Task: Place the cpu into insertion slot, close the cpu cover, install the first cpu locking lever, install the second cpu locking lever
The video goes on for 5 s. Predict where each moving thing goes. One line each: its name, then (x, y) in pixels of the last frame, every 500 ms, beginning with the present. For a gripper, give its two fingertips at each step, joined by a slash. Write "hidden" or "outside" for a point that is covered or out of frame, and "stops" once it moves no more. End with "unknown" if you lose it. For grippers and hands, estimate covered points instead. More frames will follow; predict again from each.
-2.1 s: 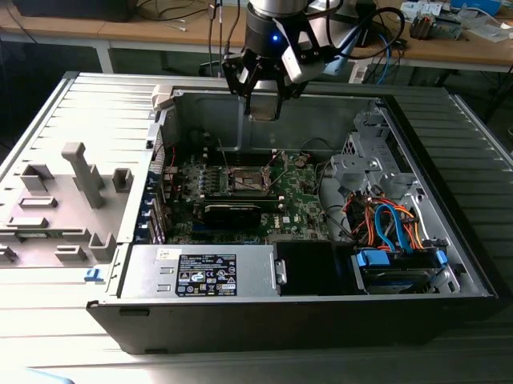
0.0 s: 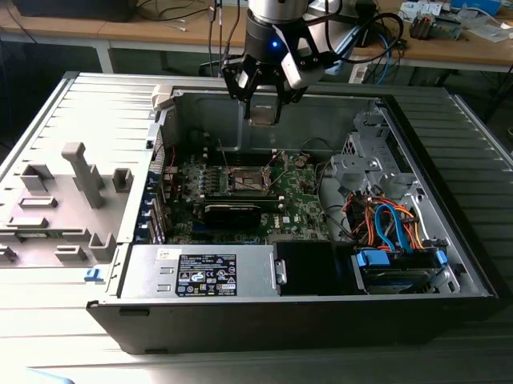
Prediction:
square silver CPU: (262, 116) (262, 118) (261, 119) (261, 121) (261, 122) (261, 124) stops
gripper: (274, 119)/(249, 117) (274, 120)/(249, 118) (274, 122)/(249, 120) (274, 122)/(249, 121) (274, 124)/(249, 123) (274, 126)/(248, 125) stops

